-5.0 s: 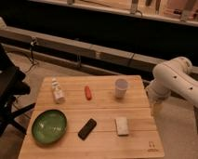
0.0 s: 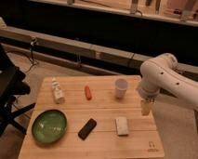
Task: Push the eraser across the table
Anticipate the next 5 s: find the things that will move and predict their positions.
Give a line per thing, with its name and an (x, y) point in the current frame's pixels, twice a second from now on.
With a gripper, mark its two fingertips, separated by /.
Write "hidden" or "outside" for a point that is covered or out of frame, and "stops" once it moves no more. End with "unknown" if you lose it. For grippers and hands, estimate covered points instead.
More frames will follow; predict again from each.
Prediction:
robot's right gripper: (145, 115)/(138, 93) (144, 115)/(137, 93) (143, 115)/(136, 93) (142, 115)/(135, 94) (142, 115)/(135, 94) (141, 115)/(134, 94) (141, 116)/(133, 94) (140, 116)/(133, 94) (129, 109)/(126, 99) (113, 106)/(112, 105) (107, 117)/(105, 115)

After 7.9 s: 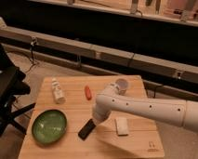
black eraser: (87, 129) (87, 129) (87, 129) (87, 129) (87, 129) (87, 129) (86, 129) (84, 129) (82, 129) (82, 129) (81, 129)
robot's right gripper: (97, 123)/(96, 122) (95, 123)/(95, 122) (95, 124)/(94, 123) (99, 128)/(98, 127) (101, 130)/(100, 129) (96, 130)/(96, 128) (93, 129)/(92, 128) (92, 129)/(92, 128) (90, 129)/(89, 128) (87, 129)/(86, 128) (87, 129)/(86, 128)

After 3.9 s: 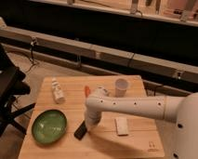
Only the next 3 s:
black eraser: (83, 129) (82, 129) (81, 129) (80, 129) stops
robot's right gripper: (90, 129)/(89, 128) (88, 129)/(87, 128) (87, 129)/(86, 128) (86, 129)/(85, 128) (85, 129)/(85, 128) stops

